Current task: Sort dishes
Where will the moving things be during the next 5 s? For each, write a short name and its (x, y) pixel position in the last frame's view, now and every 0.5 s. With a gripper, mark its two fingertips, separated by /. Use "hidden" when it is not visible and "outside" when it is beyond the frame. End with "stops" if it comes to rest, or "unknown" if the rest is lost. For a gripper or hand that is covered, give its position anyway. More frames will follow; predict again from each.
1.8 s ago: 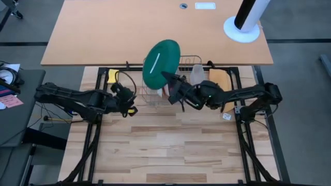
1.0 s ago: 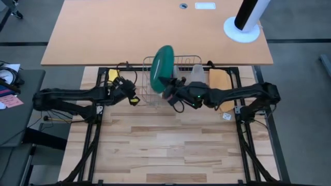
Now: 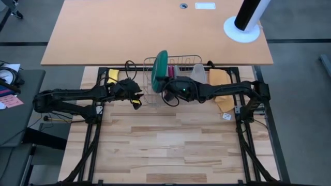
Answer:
green plate: (159, 72) (159, 74) (160, 80) (159, 81) (158, 81) (159, 79) (159, 79) (159, 79) (158, 78) stops
left gripper: (142, 90)/(144, 94) (143, 90)/(145, 94) (143, 90)/(145, 94) (143, 90)/(145, 94) (143, 90)/(145, 94) (143, 90)/(145, 94) (143, 88)/(145, 92) (157, 104)/(157, 109) (158, 103)/(158, 108) (159, 102)/(159, 106) (154, 102)/(154, 106)
right gripper: (155, 78)/(157, 79) (155, 80)/(157, 80) (157, 83)/(159, 83) (156, 82)/(158, 82) (155, 82)/(160, 81) (159, 76)/(168, 74) (179, 71)/(197, 68) (203, 87)/(206, 80) (203, 97)/(205, 89) (203, 106)/(205, 99) (203, 114)/(204, 107)

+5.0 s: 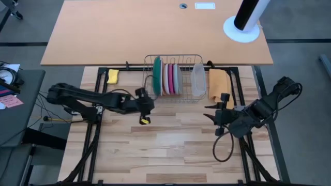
left gripper: (154, 102)/(154, 106) (148, 105)/(148, 107) (144, 107)/(144, 108) (143, 106)/(143, 107) (141, 106)/(141, 107) (138, 106)/(138, 107) (136, 106)/(136, 107) (136, 106)/(136, 107) (136, 106)/(136, 107) (134, 106)/(134, 107) (132, 106)/(132, 107)
right gripper: (203, 114)/(204, 107) (209, 111)/(210, 108) (211, 109)/(211, 107) (206, 108)/(206, 107) (204, 111)/(204, 110) (204, 111)/(204, 110) (203, 112)/(203, 111) (205, 110)/(205, 109) stops

